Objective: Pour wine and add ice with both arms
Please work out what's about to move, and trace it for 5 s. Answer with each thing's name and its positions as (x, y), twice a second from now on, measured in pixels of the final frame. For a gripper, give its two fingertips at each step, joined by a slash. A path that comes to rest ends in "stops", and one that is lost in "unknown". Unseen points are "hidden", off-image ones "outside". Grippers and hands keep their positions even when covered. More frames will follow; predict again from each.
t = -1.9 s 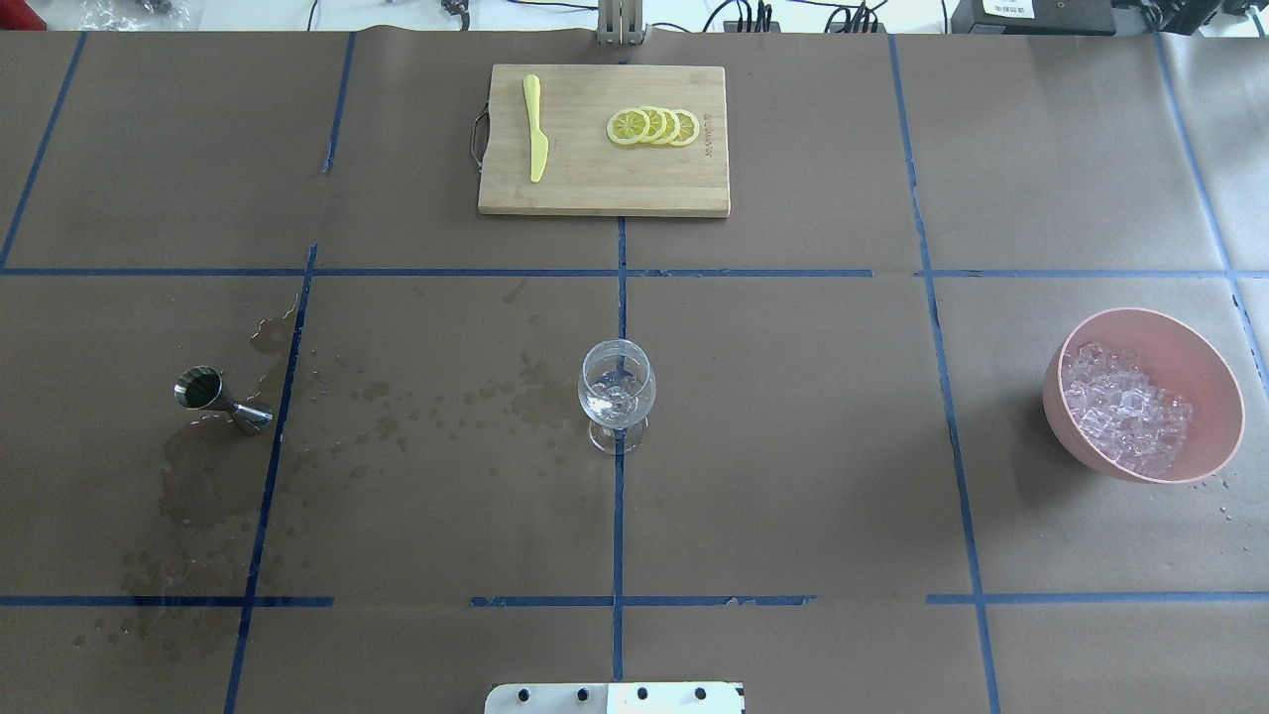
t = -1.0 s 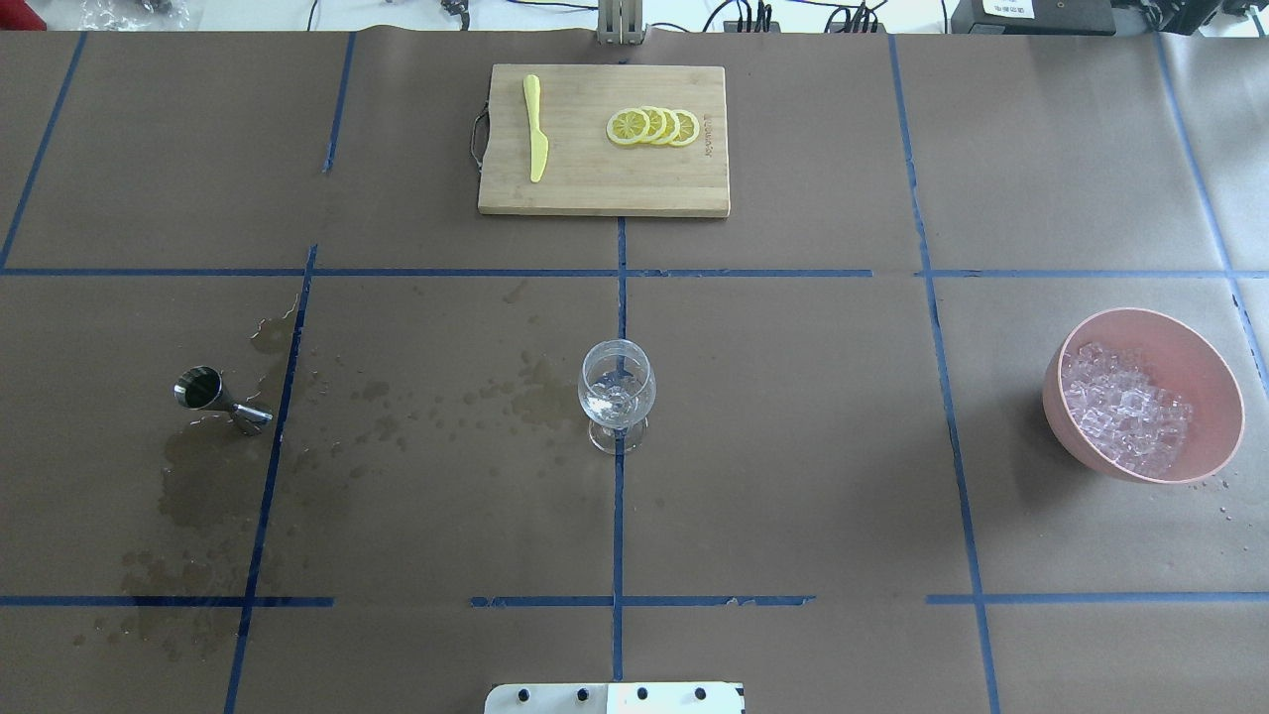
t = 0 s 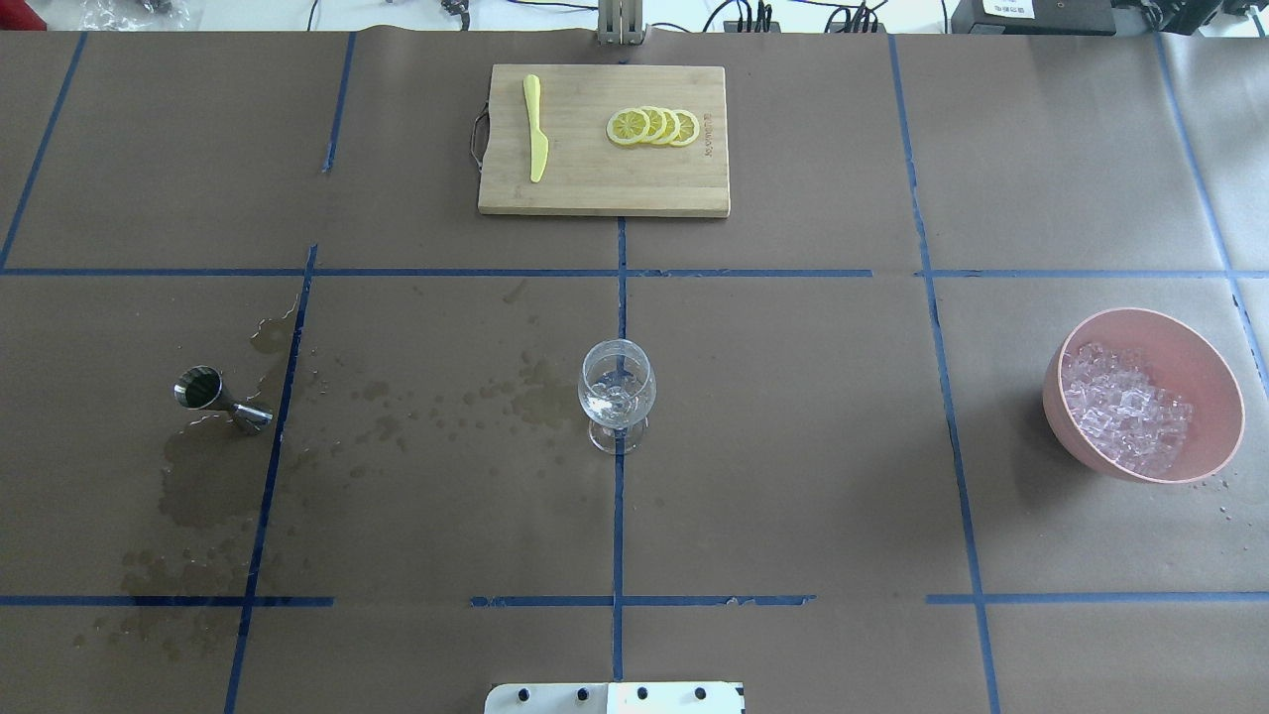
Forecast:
robot's left gripper: outside outside/(65, 314) (30, 373)/(118, 372) (120, 440)/(201, 431) (135, 432)/(214, 423) (170, 419)/(247, 412) (189, 406)/(265, 400) (204, 398)/(273, 393) (214, 393)/(267, 388) (230, 385)/(247, 383) (227, 374)/(245, 372)
robot's right gripper: outside outside outside outside outside (1207, 194)/outside (1164, 206)/(1242, 240) (1137, 221)/(1217, 252) (1123, 227)/(1203, 259) (1108, 235)/(1189, 265) (1076, 253)/(1158, 283)

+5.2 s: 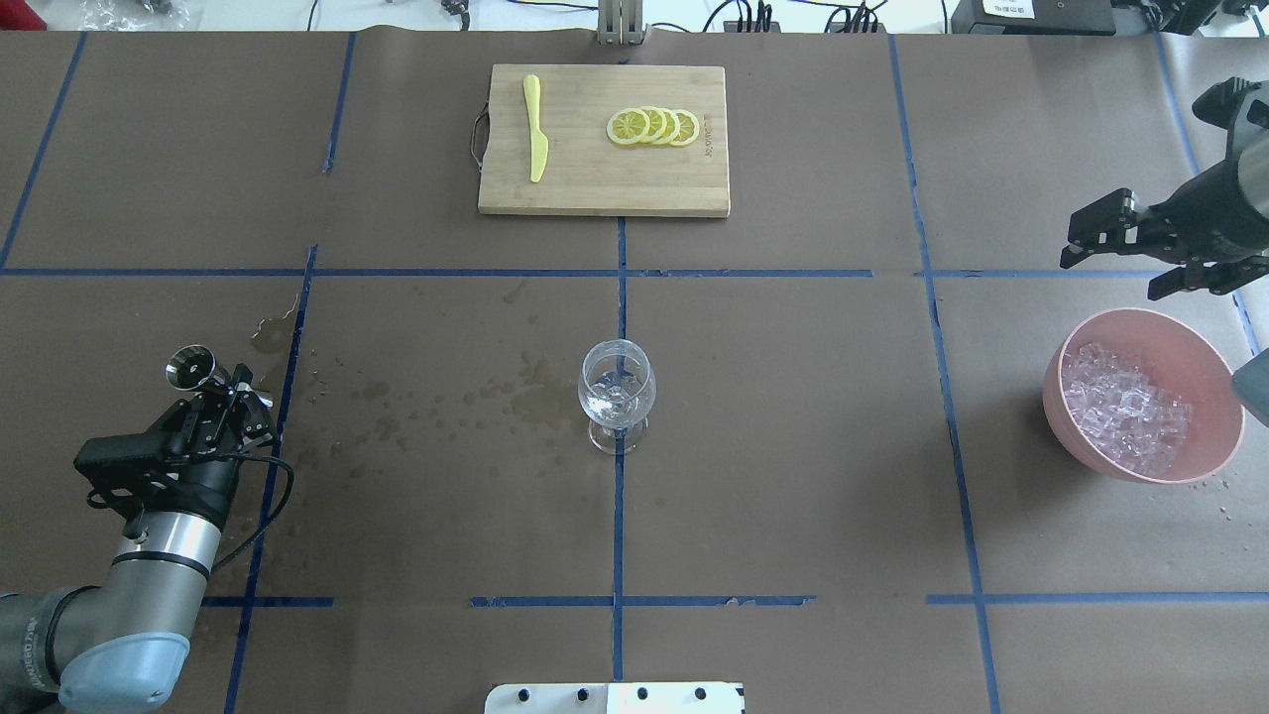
steel jigger: (214, 383) (223, 348) (230, 315) (292, 272) (377, 247) (442, 248) (495, 288) (548, 314) (544, 315) stops
robot's left gripper: (228, 368)/(245, 366) (236, 331)/(255, 330) (241, 295)/(261, 296) (303, 257)/(323, 261) (394, 242)/(415, 248) (450, 239)/(471, 248) (499, 285)/(519, 295) (539, 302)/(556, 315) (536, 297)/(550, 311) (526, 286)/(538, 301) (526, 283)/(536, 298)
robot's right gripper: (1064, 262)/(1146, 290) (1079, 291)/(1161, 315) (1111, 338)/(1193, 359) (1108, 374)/(1191, 390) (1110, 391)/(1194, 406) stops

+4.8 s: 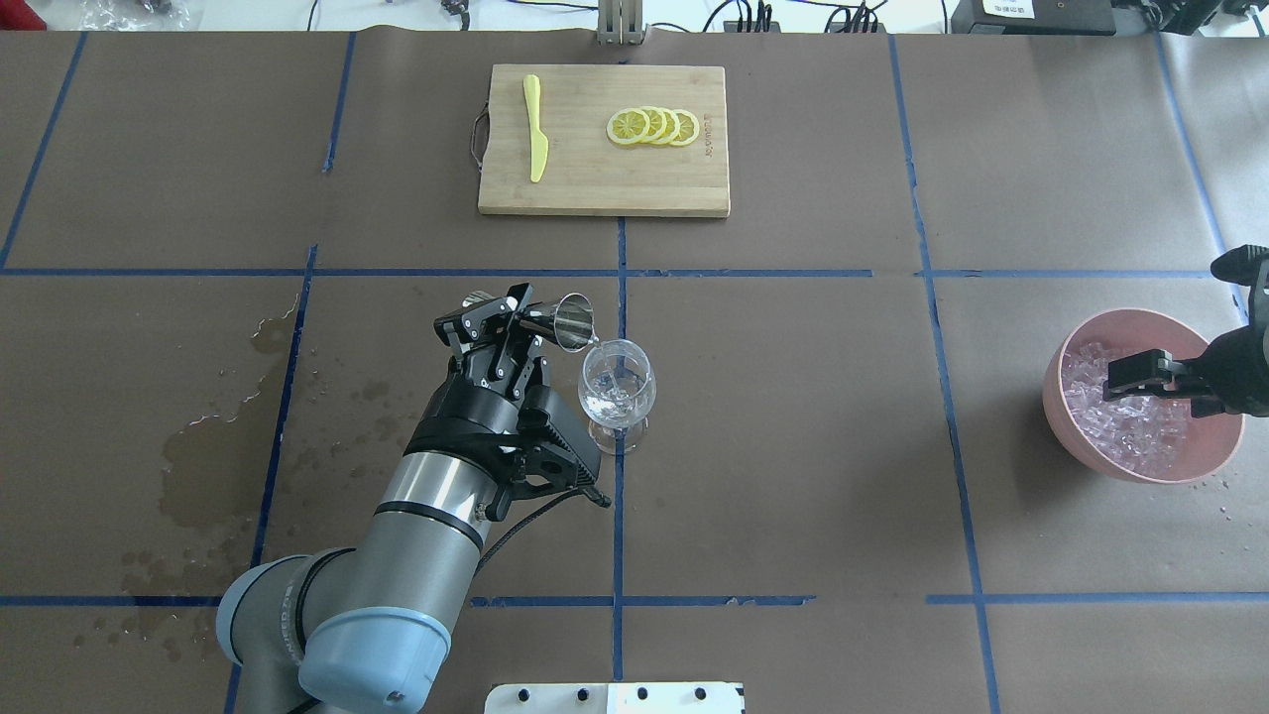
steel jigger: (537, 317) (535, 316) (533, 314) (531, 313) (533, 316) (537, 321) (536, 320) (530, 314) (472, 299) (438, 297) (420, 309)
robot's left gripper: (525, 284)/(536, 300) (527, 281)/(537, 297) (527, 274)/(533, 290) (528, 272)/(533, 287) (529, 275)/(533, 290) (530, 279)/(536, 294) (536, 289)/(547, 304) (522, 288)/(539, 301) (453, 270)/(476, 280) (445, 270)/(468, 278) (434, 286)/(457, 295)

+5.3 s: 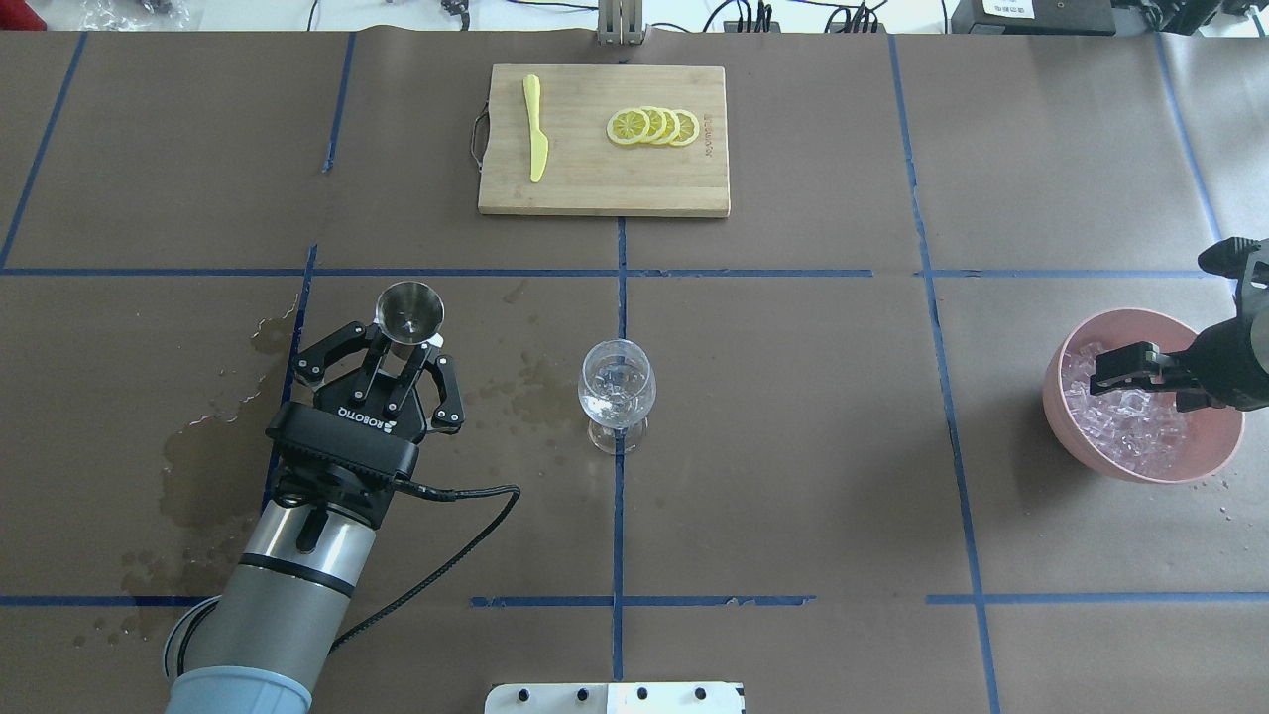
steel jigger: (408, 317) (370, 327) (323, 336) (299, 343) (274, 358) (265, 361) (259, 365) (256, 367) stops
clear ice cube: (1126, 405) (1126, 405) (1126, 405) (1126, 405) (1126, 405) (1126, 405) (1126, 405) (1126, 406) (1126, 410) (1127, 397) (1136, 367)
robot's left gripper: (411, 294)/(434, 302) (372, 303)/(393, 312) (326, 311)/(348, 320) (304, 321)/(325, 330) (284, 340)/(304, 348) (275, 344)/(295, 352) (270, 347)/(290, 355) (265, 349)/(285, 357) stops
robot's right gripper: (1093, 387)/(1174, 402) (1107, 385)/(1189, 400) (1115, 389)/(1197, 404) (1109, 394)/(1186, 408) (1104, 396)/(1173, 409) (1108, 400)/(1171, 411) (1111, 405)/(1168, 415) (1109, 411)/(1159, 421) (1120, 415)/(1140, 419) (1118, 406)/(1138, 409) (1130, 371)/(1150, 376)

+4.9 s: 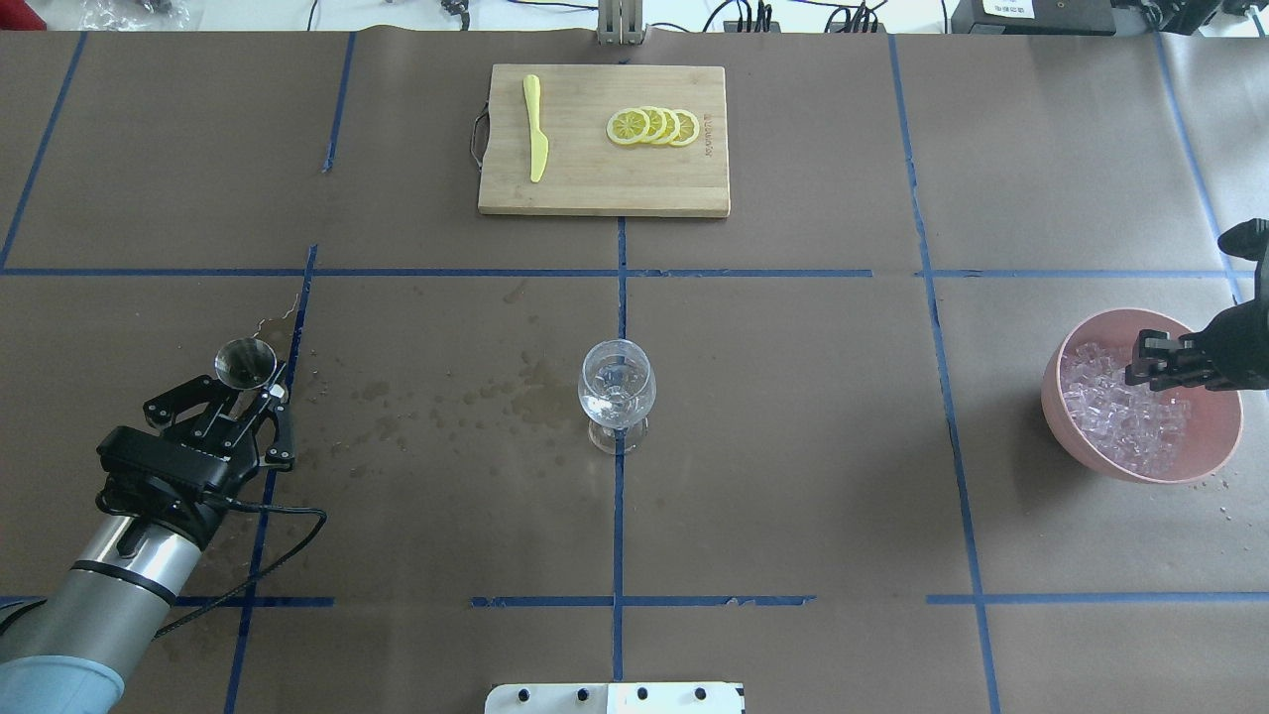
steel jigger: (252, 371) (242, 384) (233, 394) (224, 398) (216, 401) (219, 402) (225, 406) stops
clear ice cube: (1134, 373) (1144, 338) (1147, 309) (1140, 291) (1132, 272) (1125, 255) (1120, 247) (1109, 236) (1061, 217) (964, 205) (820, 194)
robot's left gripper: (263, 356)/(283, 363) (262, 369)/(281, 374) (247, 381)/(264, 383) (236, 386)/(253, 387) (232, 389)/(248, 390) (231, 390)/(251, 391) (231, 391)/(259, 393) (221, 404)/(282, 410) (189, 427)/(262, 440) (204, 459)/(273, 477) (185, 496)/(255, 518)
robot's right gripper: (1128, 379)/(1148, 383) (1143, 334)/(1163, 339) (1142, 319)/(1162, 323) (1136, 309)/(1157, 314) (1120, 288)/(1140, 292) (1109, 272)/(1129, 276) (1105, 267)/(1125, 271) (1093, 255)/(1113, 260) (1047, 232)/(1066, 238) (952, 226)/(970, 234) (797, 203)/(817, 213)

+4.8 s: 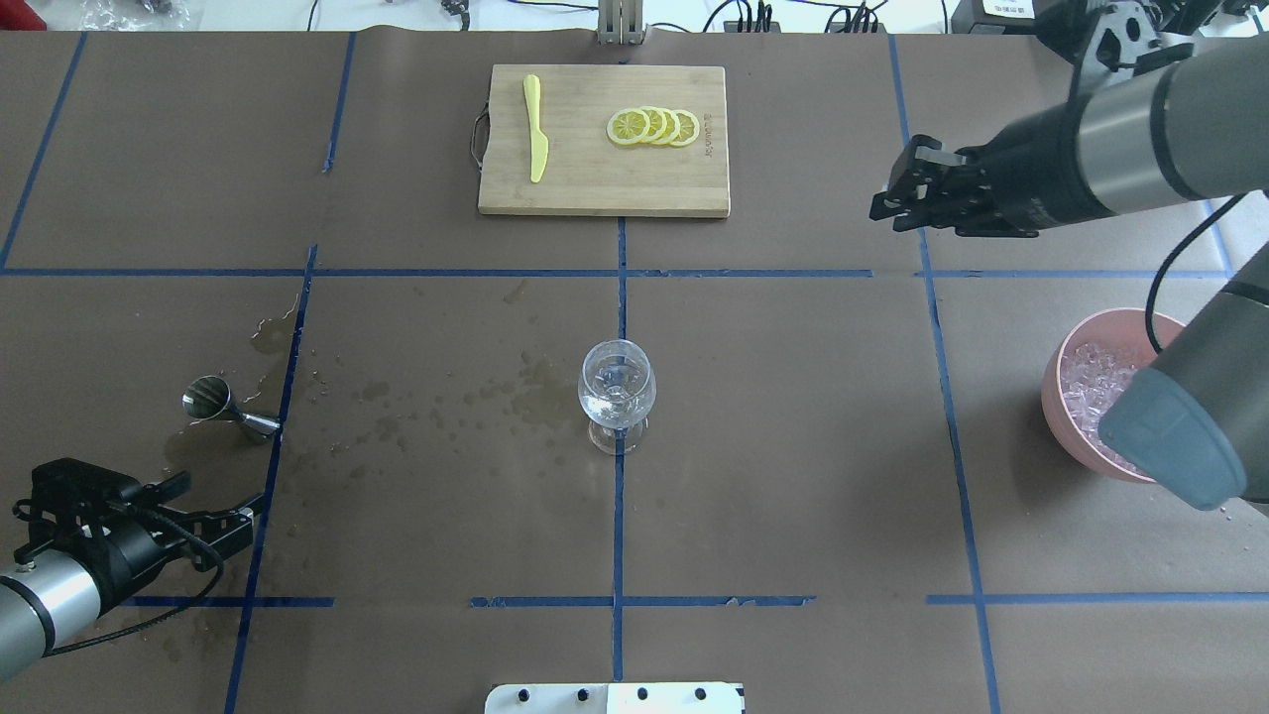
clear ice cube: (888, 194) (741, 204) (636, 256) (625, 304) (615, 352) (610, 384) stops
robot's left gripper: (193, 480)/(262, 501) (175, 507)/(247, 528) (153, 500)/(230, 517) (131, 461)/(207, 477) (133, 442)/(213, 455) (144, 427)/(229, 438) (146, 414)/(233, 426) (132, 260)/(233, 281) (73, 134)/(172, 155) outside/(36, 64) outside
robot's right gripper: (869, 211)/(888, 220) (729, 210)/(750, 219) (629, 265)/(651, 273) (592, 337)/(614, 344) (594, 371)/(616, 378) (597, 376)/(621, 385) (577, 364)/(648, 390) (597, 330)/(686, 364) (705, 244)/(792, 271) (885, 169)/(974, 169) (1070, 171)/(1155, 154)

